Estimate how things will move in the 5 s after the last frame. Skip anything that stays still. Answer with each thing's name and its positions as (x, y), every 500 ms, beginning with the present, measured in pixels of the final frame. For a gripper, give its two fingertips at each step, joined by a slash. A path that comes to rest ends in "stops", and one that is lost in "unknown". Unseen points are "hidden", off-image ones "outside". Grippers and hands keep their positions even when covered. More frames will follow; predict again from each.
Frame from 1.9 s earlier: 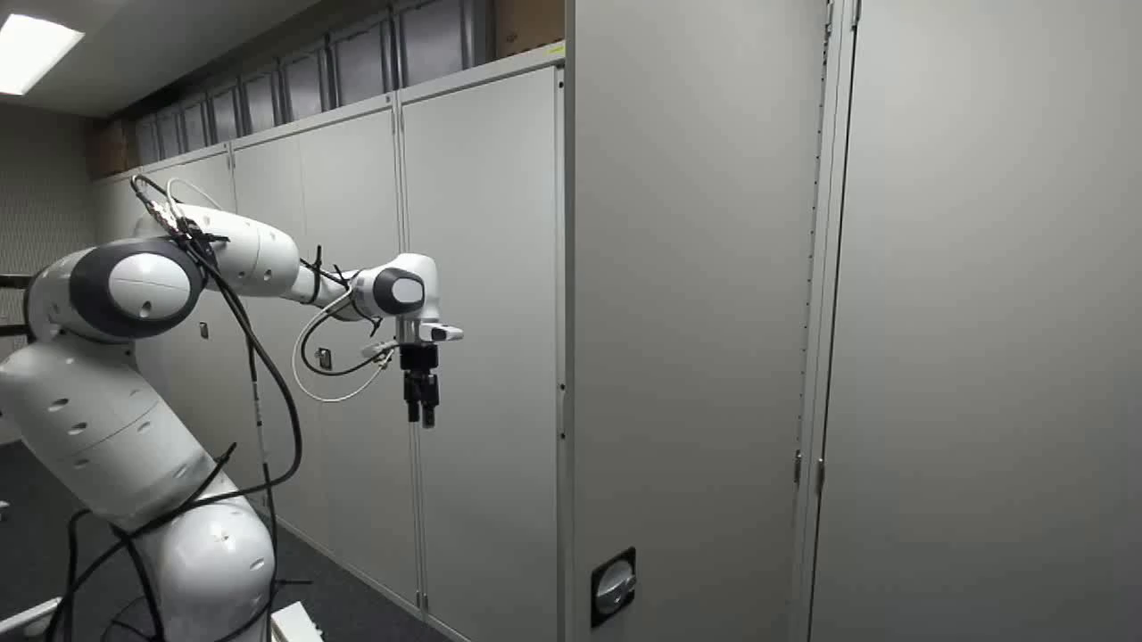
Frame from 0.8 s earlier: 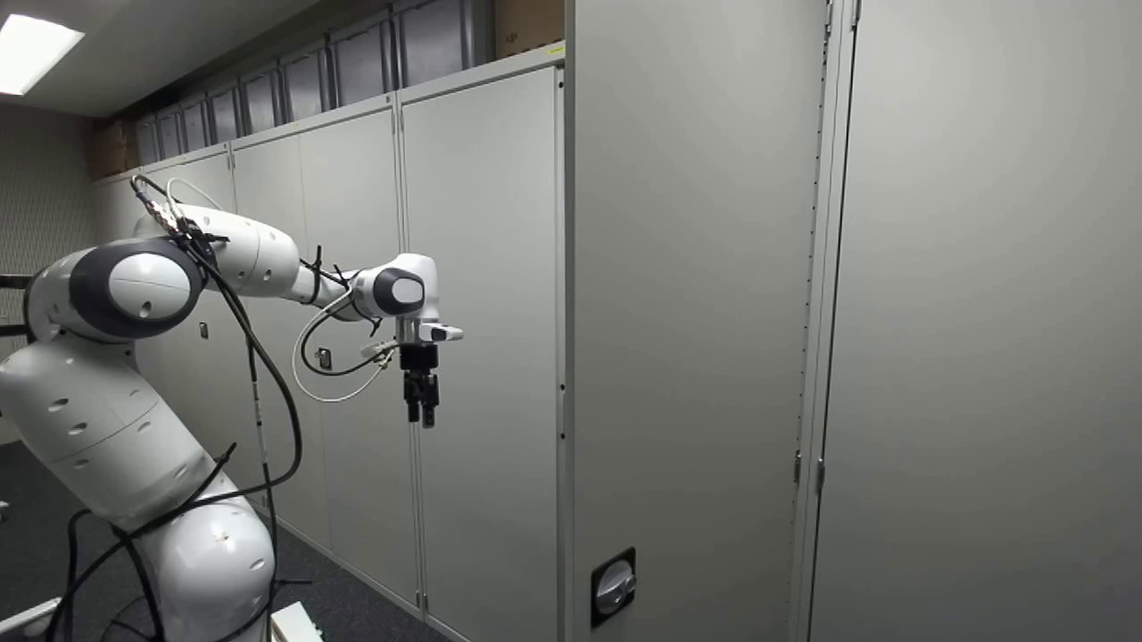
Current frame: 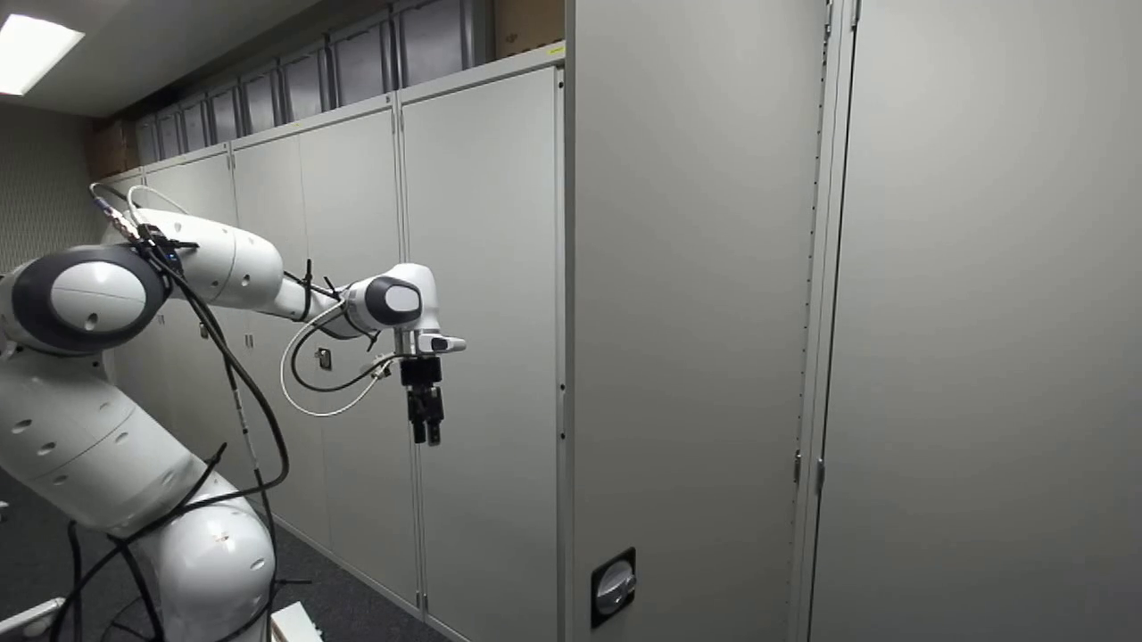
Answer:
gripper: (436, 445)/(423, 442) (428, 447)/(418, 443) (416, 452)/(410, 448) (414, 470)/(409, 462) (423, 484)/(415, 471) (427, 492)/(418, 477) (432, 488)/(423, 476) (450, 477)/(442, 465) (466, 472)/(461, 460) (479, 472)/(475, 459) (490, 467)/(488, 455)

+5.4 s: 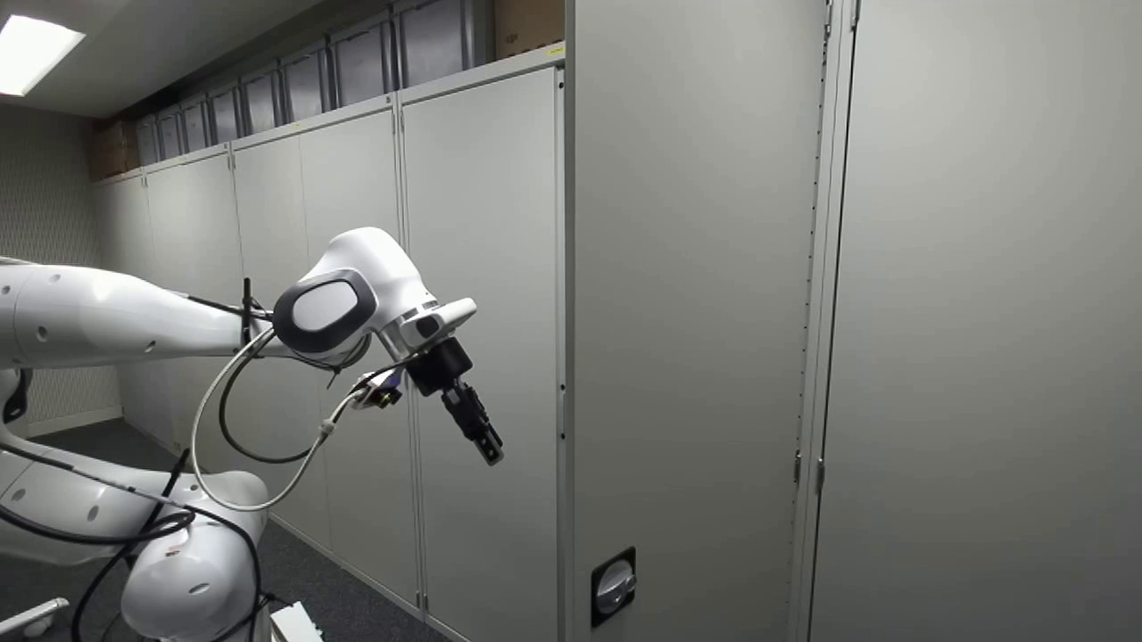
gripper: (500, 461)/(498, 450) (510, 456)/(510, 445) (525, 451)/(520, 442) (537, 451)/(529, 441) (561, 453)/(550, 441) (578, 455)/(560, 441) (583, 437)/(561, 426) (587, 420)/(560, 412) (587, 415)/(558, 410) (587, 411)/(556, 407) (582, 400)/(552, 398)

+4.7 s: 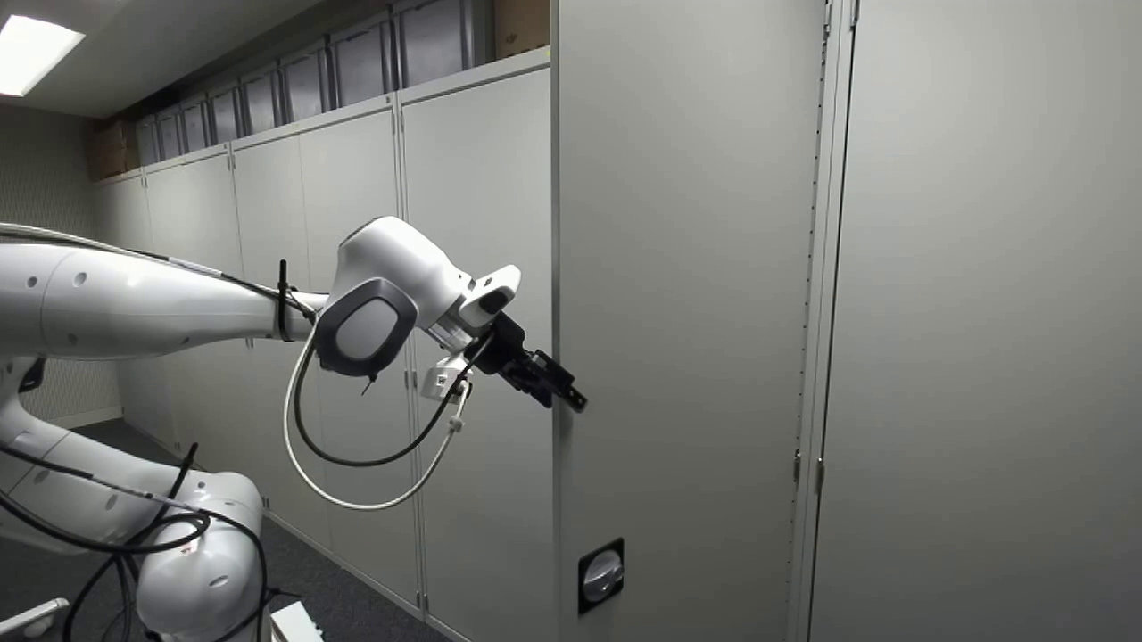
grey metal cabinet door: (682, 321) (677, 321) (671, 321) (667, 321) (663, 321) (661, 321) stops
gripper: (585, 408)/(555, 405) (576, 391)/(546, 390) (563, 375)/(534, 378) (553, 368)/(524, 370) (545, 362)/(516, 363) (539, 358)/(510, 359) (533, 354)/(503, 354) (528, 350)/(497, 351) (525, 347)/(494, 347) stops

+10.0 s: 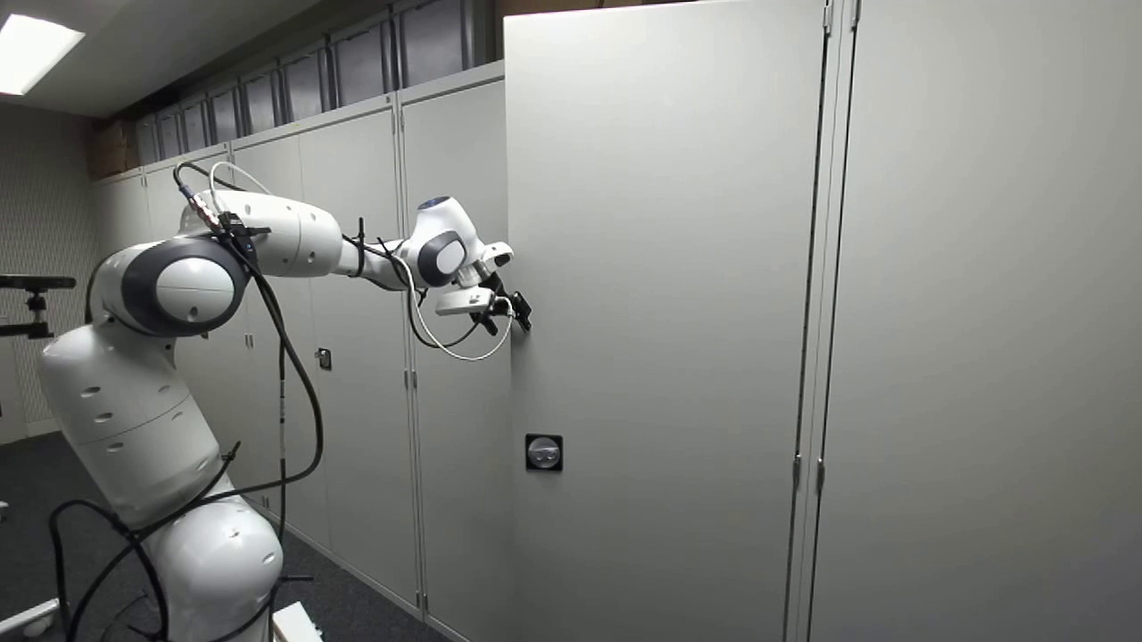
gripper: (528, 331)/(498, 334) (520, 354)/(489, 356) (512, 372)/(480, 373) (520, 385)/(491, 386) (529, 388)/(500, 386) (529, 391)/(501, 388) (529, 391)/(501, 388) (529, 391)/(501, 389) (536, 386)/(508, 383) (549, 371)/(518, 368) (546, 361)/(513, 358)

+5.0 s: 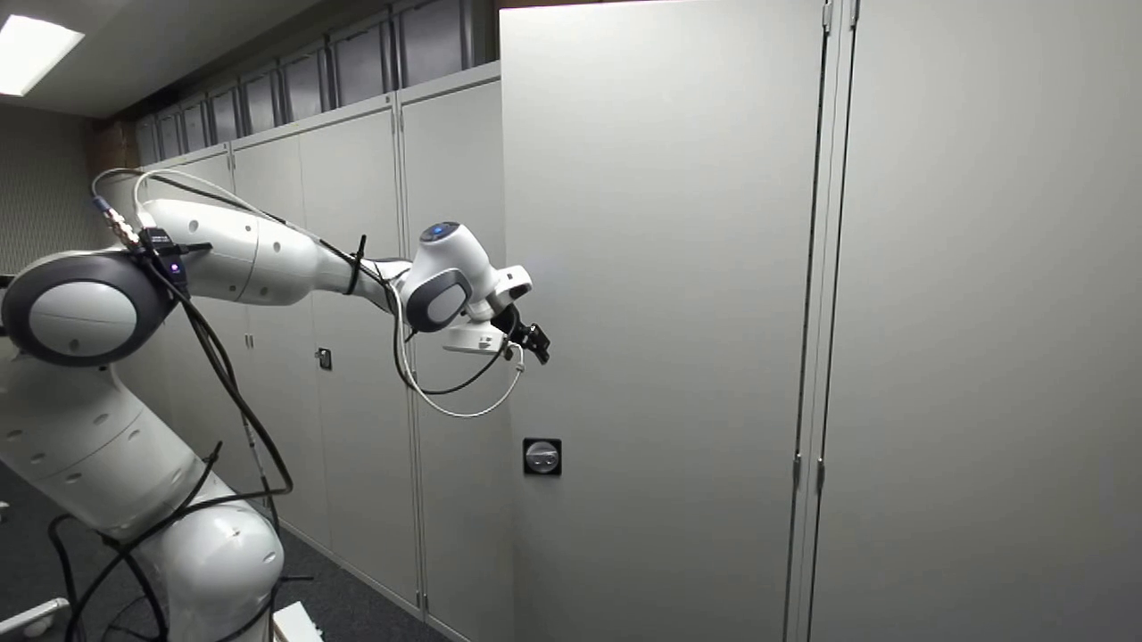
gripper: (546, 361)/(513, 358) (547, 352)/(513, 351) (550, 347)/(515, 348) (551, 343)/(516, 344) (551, 340)/(516, 342) (552, 335)/(517, 337) (554, 333)/(520, 333) (556, 332)/(523, 331) (560, 332)/(528, 330) stops

